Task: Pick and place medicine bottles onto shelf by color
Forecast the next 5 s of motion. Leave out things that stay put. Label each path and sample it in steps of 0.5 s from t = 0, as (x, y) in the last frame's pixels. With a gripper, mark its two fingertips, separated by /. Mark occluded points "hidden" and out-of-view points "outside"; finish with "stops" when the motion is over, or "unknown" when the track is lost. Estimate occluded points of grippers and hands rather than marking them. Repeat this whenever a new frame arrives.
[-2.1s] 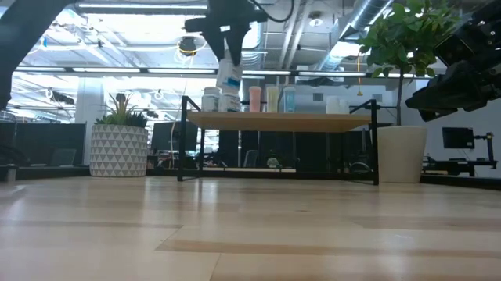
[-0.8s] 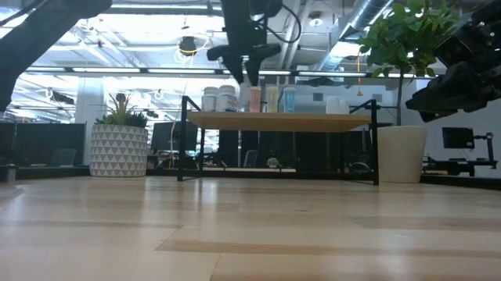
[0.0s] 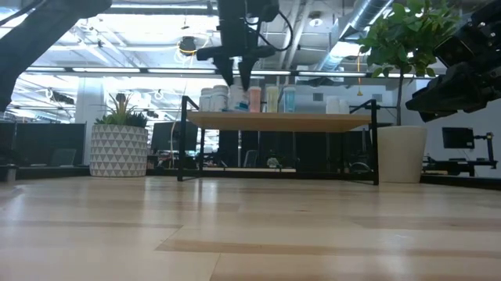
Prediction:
robot's left gripper: (233, 89)/(243, 89) (236, 92)/(246, 92) (235, 94)/(248, 95) (235, 84)/(250, 84) (243, 71)/(258, 70) (253, 83)/(258, 82) (256, 83)/(259, 83) (248, 85)/(251, 85) (253, 85)/(257, 85) (277, 75)/(280, 74) (266, 84)/(269, 84)

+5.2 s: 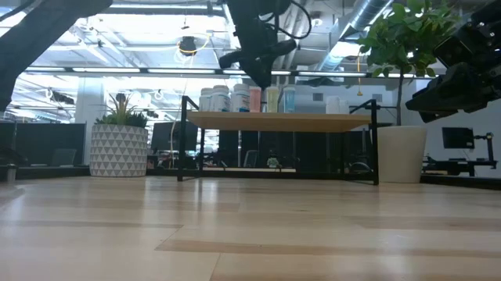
robot's left gripper: (264, 90)/(267, 90) (251, 95)/(254, 95) (247, 96)/(250, 96) (255, 94)/(258, 93) (250, 95)/(253, 95) (251, 93)/(254, 93) (244, 66)/(247, 66) (235, 56)/(237, 56) (239, 35)/(240, 35) (192, 38)/(192, 38) (149, 69)/(149, 68)
robot's right gripper: (410, 110)/(408, 111) (410, 110)/(408, 111) (410, 110)/(408, 111) (410, 110)/(408, 111) (410, 110)/(408, 111) (410, 110)/(408, 111) (410, 110)/(408, 111) (403, 94)/(401, 95) (383, 20)/(383, 21) (329, 24)/(329, 25) (271, 52)/(271, 52)

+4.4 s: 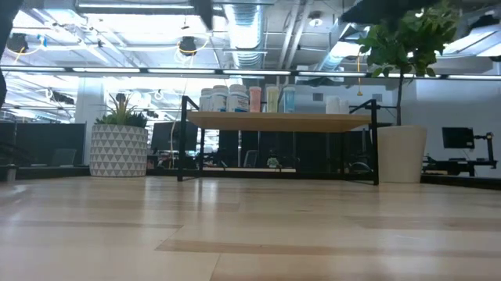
white bottle with blue label: (239, 99) (239, 99) (239, 99) (239, 99) (237, 99) (230, 97) (224, 96) stops
robot's left gripper: (211, 29)/(211, 29) (154, 63)/(154, 63) (147, 77)/(147, 76) (150, 75)/(150, 74) (152, 73)/(153, 72) (153, 73)/(153, 72) (153, 73)/(153, 72) (153, 73)/(153, 72) (163, 66)/(164, 65) (169, 61)/(170, 60) (169, 61)/(170, 60)
robot's right gripper: (343, 18)/(343, 19) (278, 46)/(278, 46) (256, 80)/(256, 80) (253, 96)/(253, 97) (250, 96)/(250, 96) (241, 90)/(241, 90) (233, 85)/(233, 85) (237, 81)/(237, 81) (244, 70)/(244, 71) outside outside

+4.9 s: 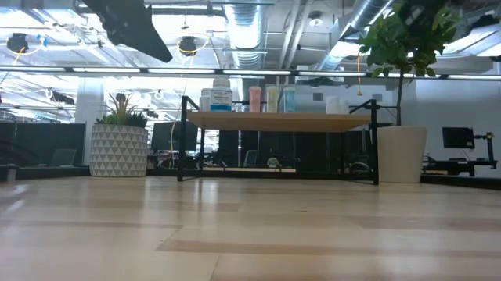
robot's left gripper: (169, 61)/(170, 60) (169, 61)/(170, 60) (171, 60)/(172, 59) (184, 49)/(186, 47) (213, 19)/(215, 18) (231, 38)/(233, 38) (247, 64)/(248, 64) (239, 75)/(241, 75) (237, 94)/(238, 94) (227, 97)/(228, 98) (235, 82)/(236, 82)
robot's right gripper: outside (408, 33)/(407, 34) (390, 74)/(389, 74) (385, 86)/(384, 86) (394, 118)/(392, 118) (404, 138)/(402, 139) stops

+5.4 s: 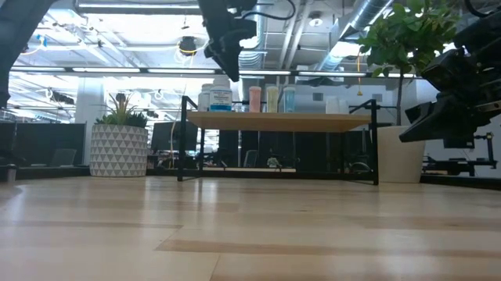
white bottle with blue label: (221, 95) (208, 95) (204, 94) stops
robot's left gripper: (235, 82)/(236, 82) (226, 88)/(227, 88) (230, 80)/(231, 80) (209, 37)/(210, 37) (183, 38)/(183, 37) (153, 69)/(153, 67) (133, 87)/(132, 86) stops

